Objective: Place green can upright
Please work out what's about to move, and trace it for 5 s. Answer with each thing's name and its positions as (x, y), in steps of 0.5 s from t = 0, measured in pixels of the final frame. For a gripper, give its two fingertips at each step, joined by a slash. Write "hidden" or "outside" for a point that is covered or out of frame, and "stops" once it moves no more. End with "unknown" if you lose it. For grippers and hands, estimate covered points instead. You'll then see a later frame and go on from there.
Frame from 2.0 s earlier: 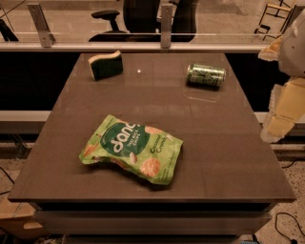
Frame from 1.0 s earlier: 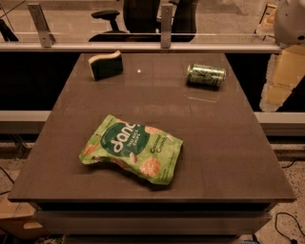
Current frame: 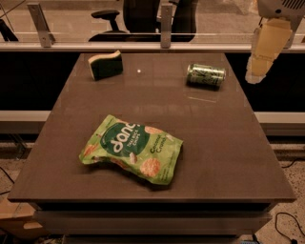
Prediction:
robot gripper: (253, 80)/(252, 68) (241, 75)/(241, 63) (232, 72)/(232, 61) (226, 73)/(227, 61) (222, 74)/(222, 62) (217, 79)/(217, 66) (213, 83)/(213, 69) (208, 87)/(209, 72) (204, 91)/(207, 73) (205, 93)/(207, 75) (205, 95)/(208, 76)

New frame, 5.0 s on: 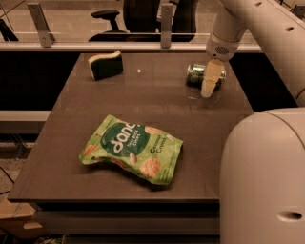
green can: (206, 76) (206, 76) (206, 76) (206, 78) (206, 79) (206, 80) (207, 77) (213, 69) (219, 63) (217, 54) (216, 44)
robot gripper: (205, 95)/(208, 76) (206, 93)/(208, 75) (205, 91)/(208, 74) (203, 92)/(207, 75) (202, 93)/(206, 76) (201, 93)/(205, 76) (202, 89)/(206, 74) (208, 81)/(211, 66) (213, 76)/(215, 60) (210, 68)/(211, 52) (208, 58)/(209, 42)

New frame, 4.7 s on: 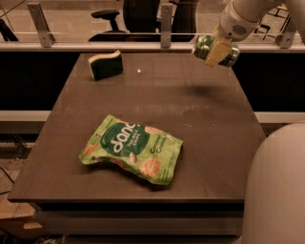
green can: (216, 51) (217, 40) (217, 31) (217, 25) (214, 22) (208, 22) (202, 25) (199, 28) (205, 30) (211, 30) (211, 26)
robot gripper: (209, 65)/(210, 49) (208, 54)/(209, 39) (207, 46)/(208, 30) (207, 40)/(208, 23) (204, 38)/(205, 20) (198, 38)/(200, 20) (192, 41)/(195, 21) (188, 44)/(193, 23) (193, 43)/(200, 23) (198, 41)/(206, 21) (199, 39)/(207, 18)

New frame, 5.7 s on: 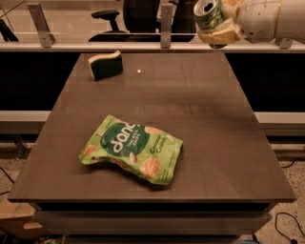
green can: (212, 21) (211, 21) (211, 20) (211, 19) (210, 17) (213, 17) (214, 16) (214, 14) (213, 13) (213, 12) (215, 10)
robot gripper: (200, 36)/(208, 14) (199, 35)/(209, 12) (198, 34)/(209, 10) (197, 31)/(209, 8) (196, 29)/(210, 6) (198, 30)/(214, 4) (200, 30)/(216, 3) (201, 30)/(216, 1) (201, 29)/(215, 0) (202, 27)/(215, 0) (205, 25)/(217, 0)

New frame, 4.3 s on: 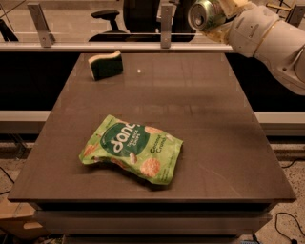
green can: (213, 12) (214, 11) (216, 9) (216, 7) (215, 4) (215, 3) (215, 4) (215, 5) (216, 7) (216, 8) (217, 10)
robot gripper: (201, 28)/(214, 0) (204, 26)/(216, 0) (208, 23)/(218, 0) (210, 20)/(218, 0) (212, 15)/(213, 0) (217, 8)/(204, 0) (221, 4)/(198, 1) (224, 3)/(197, 2) (227, 2)/(198, 5) (228, 1)/(199, 7) (229, 3)/(199, 11)

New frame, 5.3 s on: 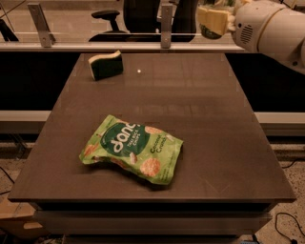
green can: (217, 12) (218, 20) (216, 26) (213, 31) (211, 38) (209, 45) (207, 51) (205, 60) (201, 69) (199, 75) (199, 76)
robot gripper: (230, 5)/(199, 14) (231, 14)/(200, 23) (229, 21)/(199, 31) (226, 27)/(196, 38) (224, 34)/(194, 45) (222, 41)/(193, 52) (221, 49)/(192, 58) (219, 56)/(190, 65) (214, 65)/(187, 73) (212, 72)/(185, 79) (212, 73)/(185, 80)

